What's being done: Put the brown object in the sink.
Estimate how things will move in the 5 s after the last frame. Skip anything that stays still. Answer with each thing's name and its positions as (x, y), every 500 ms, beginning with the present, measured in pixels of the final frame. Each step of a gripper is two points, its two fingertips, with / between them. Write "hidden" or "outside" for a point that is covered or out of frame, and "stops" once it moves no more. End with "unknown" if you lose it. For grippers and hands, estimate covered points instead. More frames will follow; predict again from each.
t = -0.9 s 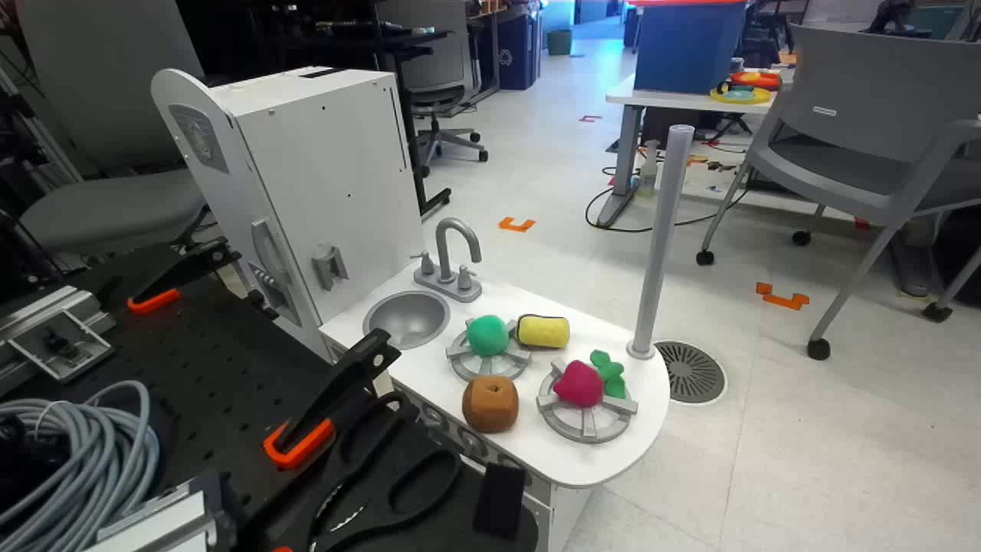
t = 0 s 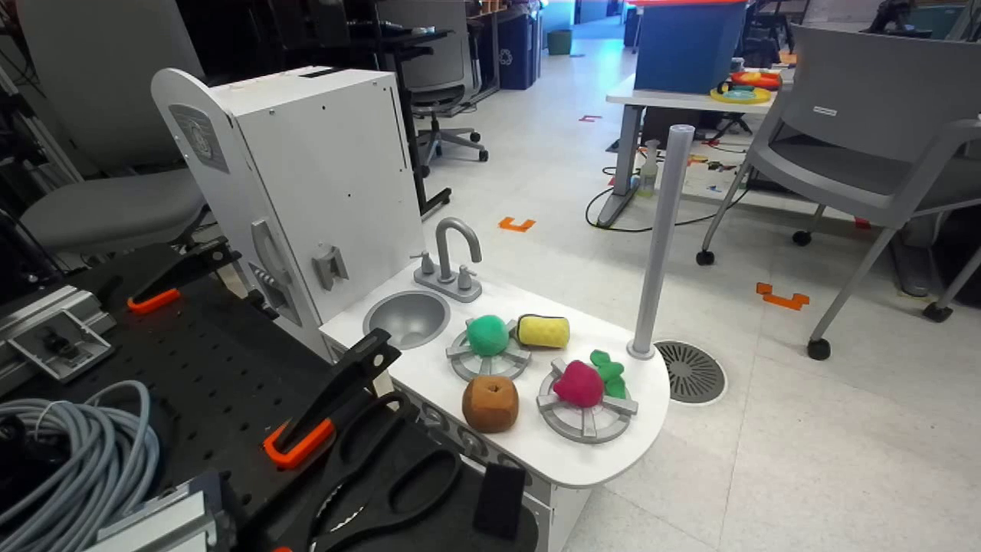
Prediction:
brown plush toy: (490, 403) (490, 403) (490, 403) (491, 407) (480, 391) (451, 344) (427, 309) (418, 308) (415, 313) (414, 318) (412, 324)
gripper: (341, 47)/(304, 51) (449, 230)/(409, 215) (505, 344)/(468, 325) (511, 408)/(476, 390) (509, 409)/(489, 399) (487, 366)/(477, 361) (430, 305)/(419, 300) (423, 311)/(414, 307) (422, 320)/(412, 316) (437, 333)/(412, 324) (435, 327)/(400, 315)

